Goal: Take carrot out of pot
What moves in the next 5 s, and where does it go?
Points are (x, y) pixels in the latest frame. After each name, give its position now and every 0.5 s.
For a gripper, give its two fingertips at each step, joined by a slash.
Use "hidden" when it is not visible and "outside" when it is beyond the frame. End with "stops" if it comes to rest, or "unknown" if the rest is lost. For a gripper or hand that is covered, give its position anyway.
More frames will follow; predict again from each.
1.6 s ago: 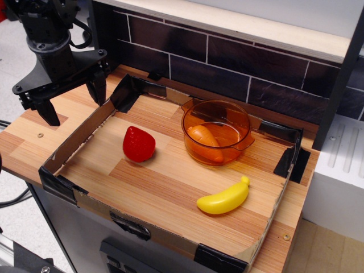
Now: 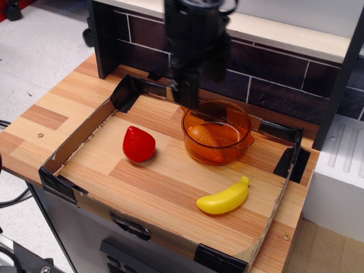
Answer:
orange toy carrot: (205, 143) (205, 143) (205, 143) (206, 142) (208, 138) (210, 135) (211, 117) (208, 96) (179, 137) (155, 172) (152, 182)
black robot gripper: (189, 108)/(215, 80) (202, 129)/(227, 104) (204, 140)/(229, 115) (205, 147)/(229, 121) (205, 151)/(229, 126) (206, 152)/(227, 132) (210, 138)/(224, 122) (206, 125)/(220, 106) (176, 165)/(196, 145) (152, 196)/(176, 174) (149, 192)/(179, 165)

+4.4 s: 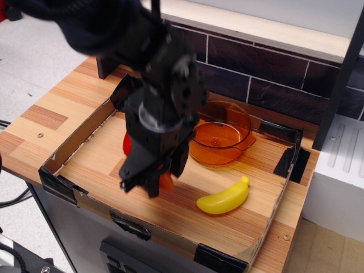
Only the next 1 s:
orange toy carrot: (156, 170) (153, 180) (150, 190)
black robot gripper: (152, 197)/(176, 176) (150, 193)/(179, 167) (147, 188)/(181, 158)

